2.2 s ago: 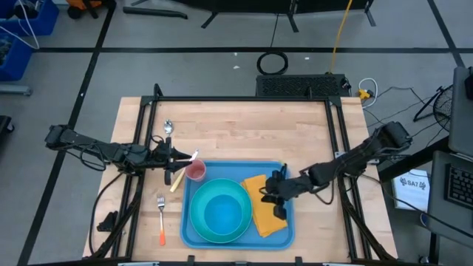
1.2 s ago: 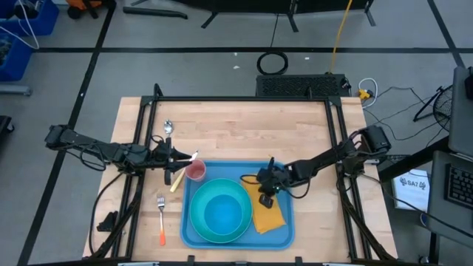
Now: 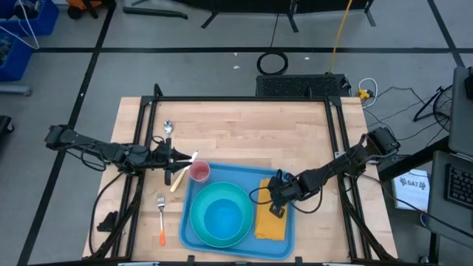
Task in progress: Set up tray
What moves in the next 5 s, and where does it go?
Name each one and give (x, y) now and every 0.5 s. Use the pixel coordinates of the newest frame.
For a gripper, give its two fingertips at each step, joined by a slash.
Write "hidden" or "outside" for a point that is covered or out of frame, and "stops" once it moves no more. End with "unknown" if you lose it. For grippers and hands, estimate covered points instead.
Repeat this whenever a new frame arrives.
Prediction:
robot's left gripper: (192, 158)/(192, 163) (192, 158)/(192, 163) (181, 154)/(183, 157) (180, 146)/(182, 149) (180, 145)/(182, 148) (179, 145)/(182, 148) (179, 157)/(181, 159) (170, 192)/(174, 194) (160, 209)/(166, 208) (161, 223)/(167, 222) (155, 217)/(161, 217)
robot's right gripper: (279, 197)/(279, 197) (261, 189)/(262, 186) (265, 173)/(266, 167) (295, 153)/(295, 147) stops

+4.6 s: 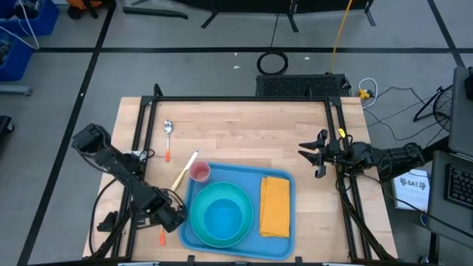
orange-handled fork: (162, 220) (162, 220) (162, 220) (162, 220) hidden (177, 199) (206, 190) (246, 178) (268, 175) (268, 181) (267, 188)
robot's left gripper: (162, 222)/(168, 221) (156, 217)/(161, 216) (156, 216)/(162, 215) (158, 216)/(164, 216) (163, 213)/(163, 213) (171, 198)/(172, 198) (206, 180)/(206, 180) (249, 173)/(250, 173) (273, 176)/(273, 176) (271, 182)/(272, 182) (269, 186)/(269, 186)

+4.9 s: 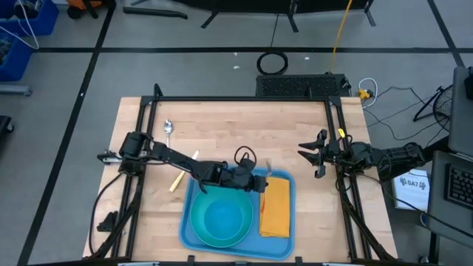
orange-handled fork: (265, 186) (272, 193) (276, 189) (271, 149) (266, 138) (266, 137) (266, 137) (266, 138) (268, 148) (270, 176) (272, 205)
robot's left gripper: (268, 184)/(268, 184) (280, 195)/(280, 195) (281, 183)/(281, 183) (274, 146)/(274, 146) (267, 132)/(267, 132) (266, 130)/(266, 130) (267, 129)/(267, 130) (266, 130)/(266, 130) (266, 130)/(269, 134) (251, 132)/(255, 138) (232, 127)/(236, 133)
robot's right gripper: (298, 151)/(298, 146) (298, 151)/(299, 145) (301, 149)/(301, 143) (304, 143)/(304, 138) (295, 130)/(298, 127) (278, 127)/(282, 121) (267, 125)/(272, 119) (271, 119)/(272, 118) (272, 120)/(272, 120) (273, 156)/(273, 156) (269, 181)/(269, 181)

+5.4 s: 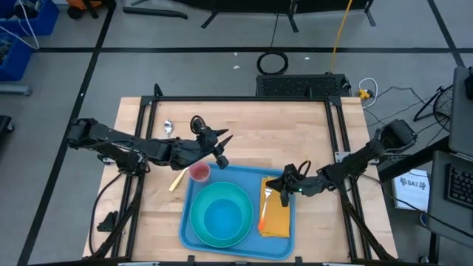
robot's left gripper: (229, 129)/(233, 135) (229, 129)/(233, 135) (228, 129)/(232, 134) (228, 129)/(232, 134) (228, 129)/(232, 134) (210, 126)/(215, 131) (173, 120)/(179, 123) (153, 128)/(159, 128) (161, 127)/(166, 128) (162, 124)/(167, 123) (166, 121)/(171, 120)
robot's right gripper: (265, 183)/(265, 183) (267, 186)/(267, 186) (269, 186)/(269, 185) (267, 183)/(268, 180) (266, 181)/(267, 177) (263, 169)/(265, 165) (276, 150)/(278, 144) (291, 144)/(292, 139) (300, 139)/(302, 134) (303, 143)/(304, 138) (299, 145)/(301, 140)

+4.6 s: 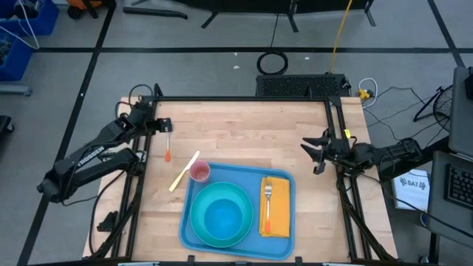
orange-handled spoon: (168, 140) (168, 140) (168, 140) (168, 140) (169, 139) (172, 133) (173, 134) (182, 128) (197, 151) (229, 186) (260, 205)
robot's left gripper: (162, 124)/(167, 123) (165, 122)/(169, 121) (162, 125)/(167, 124) (163, 127)/(168, 126) (165, 128)/(170, 127) (168, 123)/(168, 123) (169, 123)/(169, 123) (180, 112)/(180, 112) (201, 121)/(201, 121) (235, 168)/(235, 168) (271, 186)/(271, 186)

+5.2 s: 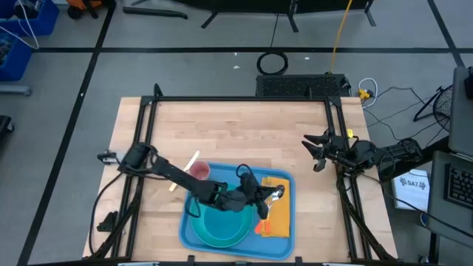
orange-handled spoon: (269, 210) (279, 200) (278, 202) (277, 204) (278, 199) (280, 194) stops
robot's left gripper: (275, 188)/(275, 188) (281, 180)/(281, 180) (279, 179)/(279, 179) (279, 183)/(279, 183) (280, 178)/(280, 178) (283, 174)/(283, 174) (283, 171)/(283, 171) (283, 171)/(283, 171) (283, 175)/(283, 175) (285, 182)/(285, 182) (286, 176)/(286, 176)
robot's right gripper: (302, 142)/(304, 137) (302, 141)/(304, 136) (302, 141)/(304, 136) (302, 145)/(303, 140) (296, 152)/(297, 148) (293, 170)/(293, 166) (292, 174)/(292, 170) stops

